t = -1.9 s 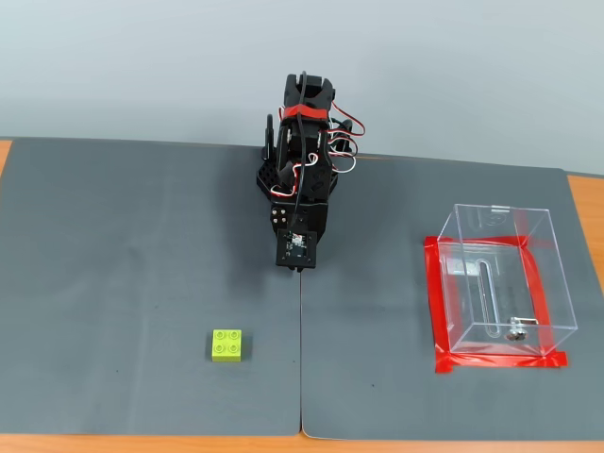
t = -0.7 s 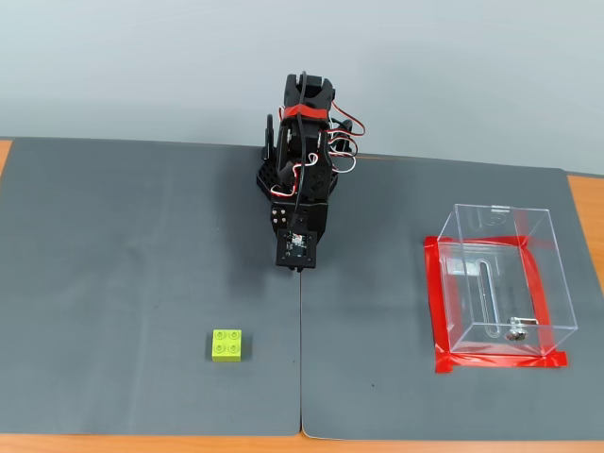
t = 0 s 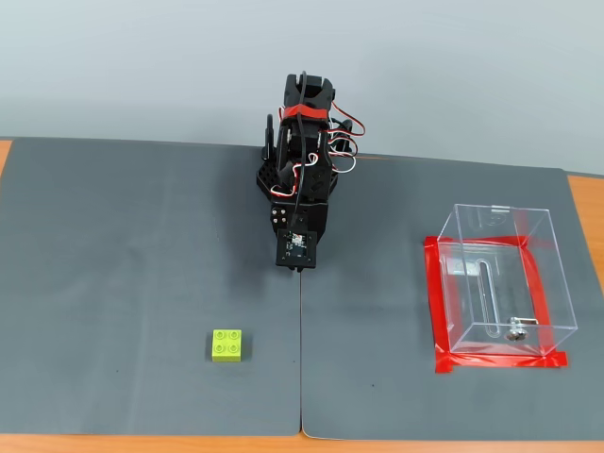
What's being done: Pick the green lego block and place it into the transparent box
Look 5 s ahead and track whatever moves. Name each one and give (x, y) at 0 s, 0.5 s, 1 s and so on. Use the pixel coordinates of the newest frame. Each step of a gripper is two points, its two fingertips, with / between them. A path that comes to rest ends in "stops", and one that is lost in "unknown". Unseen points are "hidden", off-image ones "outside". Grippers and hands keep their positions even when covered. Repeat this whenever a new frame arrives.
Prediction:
gripper: (294, 271)/(293, 271) (294, 271)/(293, 271) (291, 271)/(291, 271) (293, 264)/(293, 264) (290, 291)/(289, 291) (273, 316)/(273, 316) (229, 320)/(229, 320) (224, 338)/(212, 335) (246, 345)/(218, 342) (245, 344)/(217, 341) (250, 349)/(222, 347)

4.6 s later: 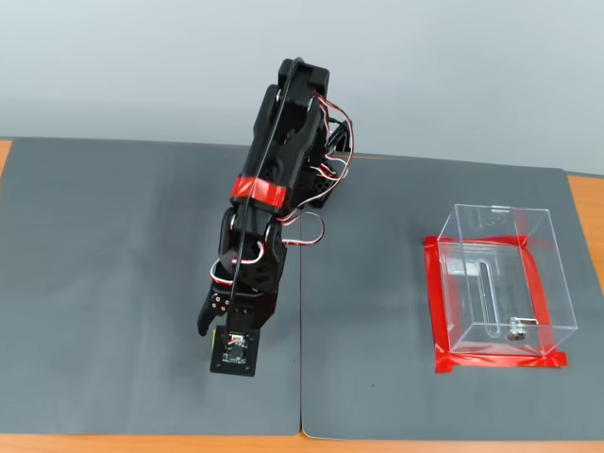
green lego block: (226, 345) (226, 345) (230, 346) (233, 347) (240, 341) (266, 307) (317, 279) (467, 273) (495, 282) (492, 294) (489, 303)
gripper: (243, 343)/(215, 340) (252, 350)/(224, 349) (251, 348)/(224, 347) (251, 348)/(233, 347) (246, 349)/(227, 347) (258, 291)/(237, 287) (327, 291)/(305, 292) (471, 278)/(458, 288) (522, 236)/(518, 249) (523, 236)/(519, 249) (520, 240)/(512, 266)

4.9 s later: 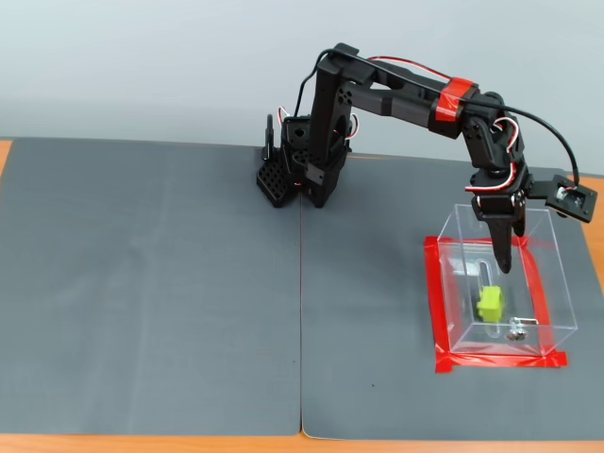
gripper: (520, 240)/(513, 266) (520, 240)/(513, 265) (500, 234)/(500, 235) (450, 236)/(449, 237) (362, 230)/(361, 230) (327, 230)/(326, 230) (297, 255)/(296, 254) (292, 278)/(292, 278) (301, 269)/(300, 269) stops

